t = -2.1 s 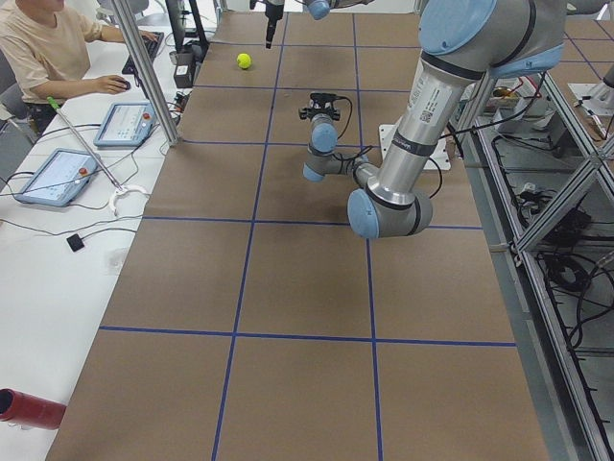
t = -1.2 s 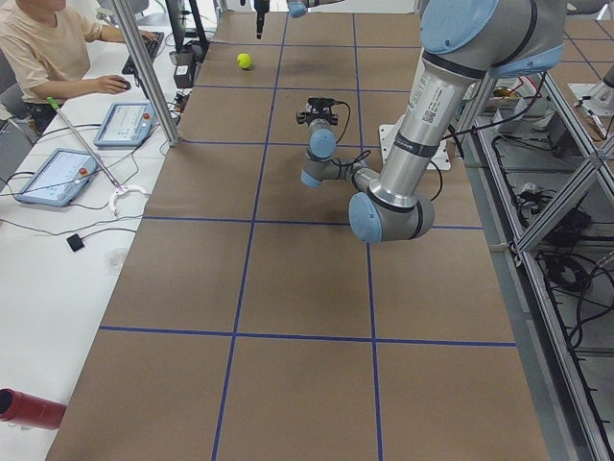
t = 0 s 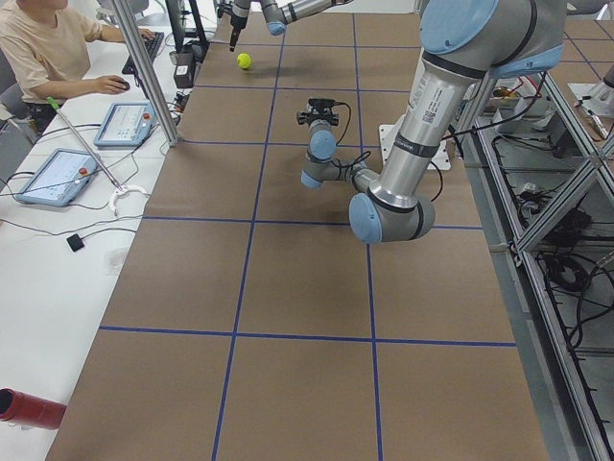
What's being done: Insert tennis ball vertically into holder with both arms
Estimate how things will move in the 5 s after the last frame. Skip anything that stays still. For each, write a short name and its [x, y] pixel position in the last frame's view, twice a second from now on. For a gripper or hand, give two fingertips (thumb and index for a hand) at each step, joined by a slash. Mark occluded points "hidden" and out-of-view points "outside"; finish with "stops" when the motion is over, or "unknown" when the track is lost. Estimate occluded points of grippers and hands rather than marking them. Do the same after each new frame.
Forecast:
yellow tennis ball: [244, 61] [244, 61] [244, 61] [244, 59] [242, 54] [240, 49] [253, 53] [284, 67] [314, 82] hidden hidden
hand on the right: [145, 39]/[154, 37] [145, 39]/[154, 37] [145, 39]/[154, 37] [145, 39]/[153, 37] [145, 39]/[153, 37] [145, 39]/[153, 37] [145, 40]/[154, 38] [146, 40]/[155, 39] [147, 40]/[156, 39] [110, 31]/[114, 28] [72, 21]/[70, 16]
robot's right gripper: [233, 56]/[237, 46] [239, 62]/[242, 52] [241, 64]/[244, 55] [242, 66]/[245, 59] [237, 56]/[239, 50] [235, 49]/[240, 45] [259, 53]/[266, 52] [292, 68]/[299, 68] [312, 84]/[318, 82] stops

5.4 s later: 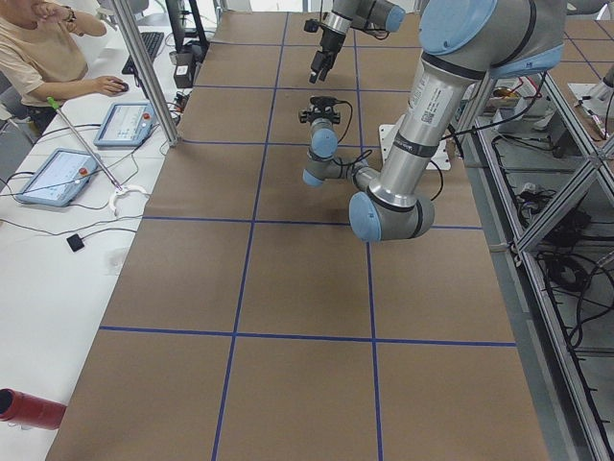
hand on the left: [119, 81]/[128, 85] [119, 81]/[128, 85] [119, 81]/[128, 85] [112, 74]/[119, 79] [103, 65]/[108, 72] [93, 61]/[97, 69] [80, 70]/[85, 77] [66, 78]/[73, 84] [55, 88]/[61, 90] [46, 98]/[50, 93] [49, 100]/[53, 98]
hand on the right: [40, 13]/[34, 7] [39, 14]/[32, 7] [42, 13]/[38, 5] [60, 24]/[57, 19] [80, 41]/[76, 39] [90, 56]/[86, 56] [72, 65]/[70, 69] [54, 74]/[54, 81] [49, 80]/[51, 88] [56, 81]/[62, 89] [63, 68]/[65, 70]
robot's left gripper: [307, 110]/[330, 111] [308, 110]/[330, 112] [308, 111]/[330, 112] [310, 101]/[333, 101] [316, 82]/[339, 82] [307, 77]/[331, 74] [269, 99]/[292, 91] [232, 146]/[254, 130] [216, 191]/[234, 168] [215, 228]/[228, 202] [178, 268]/[193, 243]
robot's right gripper: [313, 84]/[321, 81] [300, 73]/[308, 67] [278, 47]/[283, 39] [268, 31]/[271, 21] [267, 27]/[268, 16] [264, 22]/[264, 13] [273, 11]/[273, 3] [279, 9]/[279, 1] stops

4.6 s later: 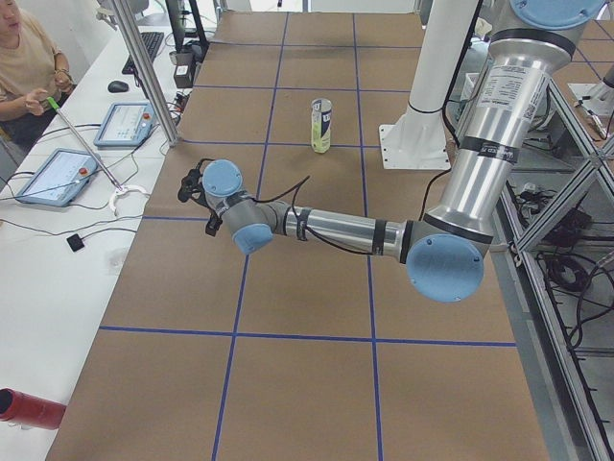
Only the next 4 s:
hand on the left: [45, 100]/[48, 93] [49, 100]/[54, 99] [53, 100]/[60, 104] [57, 100]/[65, 108] stops
hand on the right: [58, 82]/[63, 89] [63, 65]/[66, 67] [69, 48]/[68, 45] [74, 35]/[70, 27] [74, 31]/[70, 23] [72, 32]/[68, 24] [71, 32]/[66, 25] [69, 39]/[64, 35] [66, 57]/[60, 63]
robot's left gripper: [213, 231]/[226, 205] [175, 273]/[190, 249] [188, 307]/[203, 281] [195, 349]/[209, 317] [223, 343]/[231, 309] [248, 331]/[254, 297] [254, 329]/[259, 295] [258, 332]/[263, 297] [259, 332]/[264, 297]
robot's right gripper: [281, 9]/[281, 1] [281, 10]/[282, 2] [282, 10]/[282, 2] [284, 11]/[285, 3] [286, 12]/[287, 4] [286, 12]/[288, 4] [291, 13]/[293, 5] stops

